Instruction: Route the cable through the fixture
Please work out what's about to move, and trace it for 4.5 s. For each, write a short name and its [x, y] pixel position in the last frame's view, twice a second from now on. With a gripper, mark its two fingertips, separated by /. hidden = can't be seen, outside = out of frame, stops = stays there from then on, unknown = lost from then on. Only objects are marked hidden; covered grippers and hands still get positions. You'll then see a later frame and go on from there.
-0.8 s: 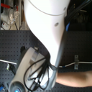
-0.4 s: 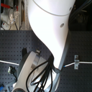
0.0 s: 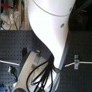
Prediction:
white cable with colored tape: [46, 68] [46, 68] [46, 67] [46, 66] [46, 65] [46, 64] [46, 64] [46, 64] stops
robot gripper: [40, 69]/[39, 71] [41, 69]/[40, 71] [40, 67]/[40, 69] [38, 66]/[37, 68] [38, 65]/[37, 67] [38, 64]/[38, 66] [37, 62]/[37, 64] [34, 60]/[33, 62] [30, 58]/[29, 60] [26, 56]/[25, 58]

